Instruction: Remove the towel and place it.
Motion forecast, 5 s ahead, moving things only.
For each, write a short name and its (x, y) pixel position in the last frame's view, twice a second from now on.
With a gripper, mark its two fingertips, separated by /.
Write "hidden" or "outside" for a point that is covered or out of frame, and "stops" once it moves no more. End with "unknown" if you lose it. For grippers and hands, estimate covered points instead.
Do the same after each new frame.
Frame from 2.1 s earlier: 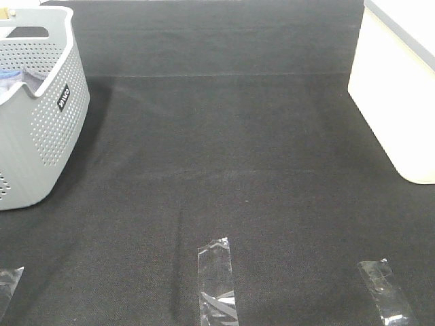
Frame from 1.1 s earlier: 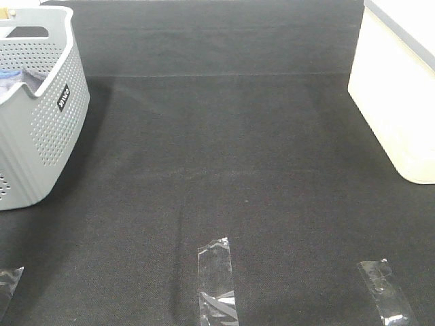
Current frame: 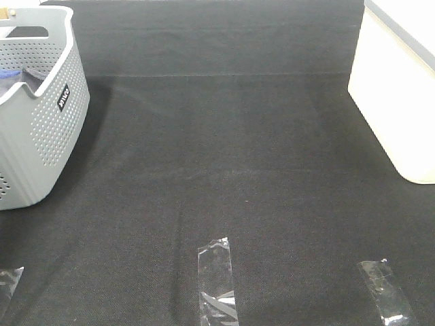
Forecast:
gray-purple towel: (12, 86) (12, 86) (12, 86) (12, 84) (11, 79) (16, 51) (38, 34) (80, 42) (136, 64) (143, 69) (144, 68)
right gripper: outside outside outside outside outside outside outside outside outside (360, 173)/(364, 162) (283, 137)/(293, 121)

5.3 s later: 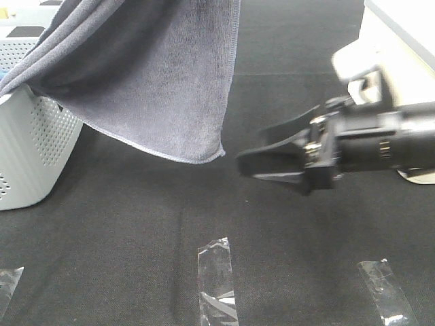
gray-purple towel: (144, 68) (145, 68) (149, 67) (153, 66) (155, 64) (156, 63) (160, 50) (199, 35) (246, 52) (227, 59) (224, 60)
right gripper: (237, 164)/(260, 134) (219, 153)/(237, 132) (214, 143)/(234, 125) (211, 134)/(232, 118) (211, 133)/(233, 119) (217, 120)/(223, 115) (224, 94)/(226, 91) outside outside outside outside

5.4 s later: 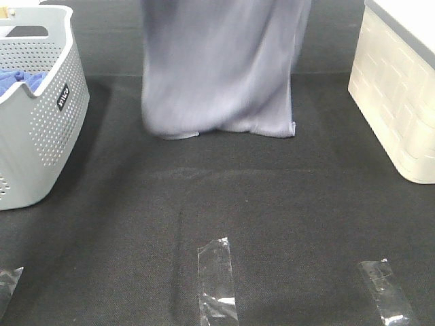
gray-purple towel: (222, 61) (225, 46) (232, 48) (226, 56) (220, 75) (226, 119) (228, 175) (223, 225) (223, 233) (222, 232) (221, 229)
left gripper: outside outside outside outside (99, 56)/(105, 57) (95, 116)/(101, 117) (74, 212)/(82, 213) outside outside outside outside
right gripper: outside outside outside (324, 15)/(328, 16) (323, 43)/(328, 44) (348, 113)/(354, 114) (389, 213)/(396, 215) (416, 303)/(422, 306) outside outside outside

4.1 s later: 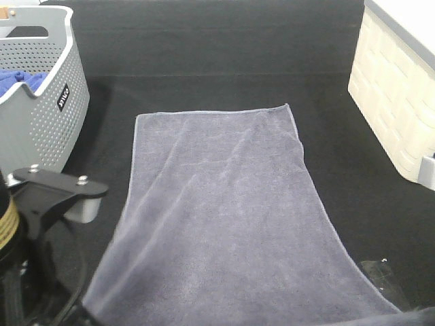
gray-purple towel: (223, 234) (222, 231) (221, 229) (220, 227) (220, 227) (220, 227) (220, 227) (220, 227) (220, 227) (222, 224) (224, 222)
left gripper: outside outside outside (56, 126)/(127, 132) (79, 115)/(141, 120) (102, 103)/(155, 109) (118, 96)/(165, 101) (116, 98)/(162, 104) (115, 97)/(162, 104) (112, 97)/(158, 104) (118, 104)/(159, 109)
right gripper: outside outside outside (372, 116)/(410, 116) (337, 111)/(369, 110) (302, 105)/(327, 103) (275, 105)/(295, 102) (275, 115)/(289, 113) (280, 118)/(285, 117) (286, 106)/(290, 106) (290, 98)/(294, 97)

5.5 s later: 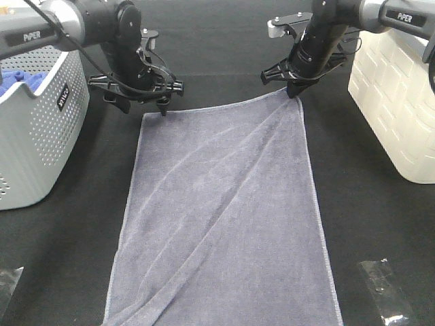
gray-purple towel: (224, 222) (224, 222) (224, 222) (219, 218) (212, 210) (216, 205) (217, 211) (216, 215) stops
left gripper: (126, 113)/(164, 115) (134, 126)/(162, 129) (143, 126)/(158, 128) (142, 114)/(146, 114) (137, 78)/(141, 79) (142, 71)/(146, 72) (144, 80)/(148, 81) (148, 83)/(155, 83) (144, 73)/(158, 75) outside outside
right gripper: (290, 98)/(294, 97) (290, 98)/(294, 97) (290, 98)/(294, 97) (291, 95)/(295, 94) (291, 76)/(295, 76) (289, 69)/(293, 69) (284, 76)/(288, 76) (278, 83)/(284, 83) (279, 77)/(295, 75) (288, 49)/(322, 45) (294, 29)/(341, 22)

